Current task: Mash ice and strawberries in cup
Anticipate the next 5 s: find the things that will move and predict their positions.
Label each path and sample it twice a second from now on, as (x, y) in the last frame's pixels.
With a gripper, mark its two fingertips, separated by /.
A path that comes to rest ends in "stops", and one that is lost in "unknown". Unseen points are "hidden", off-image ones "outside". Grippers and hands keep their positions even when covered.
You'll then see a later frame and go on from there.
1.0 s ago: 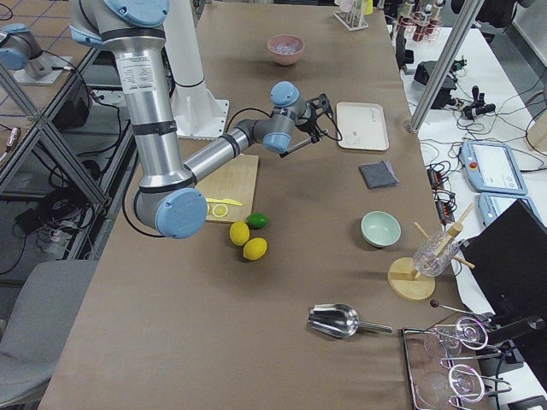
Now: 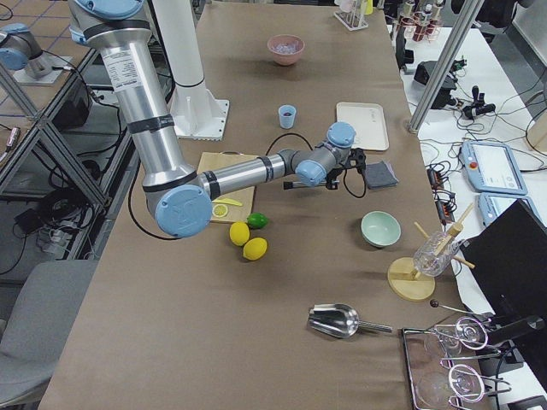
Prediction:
steel muddler with black tip: (309, 184) (308, 189) (307, 194) (306, 201) (306, 205) hidden hidden hidden (306, 205) hidden hidden
robot's right gripper: (328, 180)/(329, 186) (324, 185)/(325, 191) (322, 194)/(322, 201) (321, 200)/(321, 206) (325, 195)/(327, 209) (339, 190)/(340, 213) (353, 205)/(356, 230) (354, 238)/(359, 268) (325, 260)/(328, 292) (302, 264)/(304, 298) (292, 272)/(293, 307)

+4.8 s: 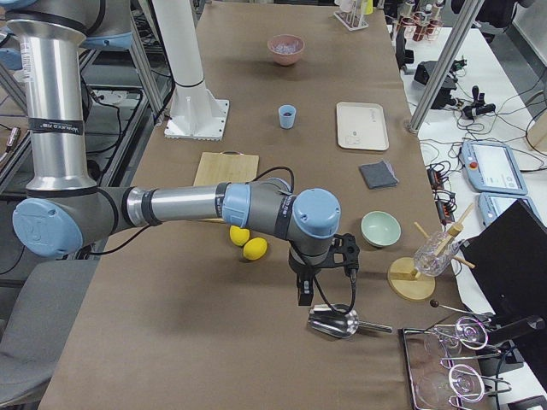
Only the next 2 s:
robot's right gripper: (296, 268)/(298, 302) (292, 277)/(292, 312) (291, 284)/(290, 319) (294, 285)/(294, 321) (301, 281)/(302, 316)

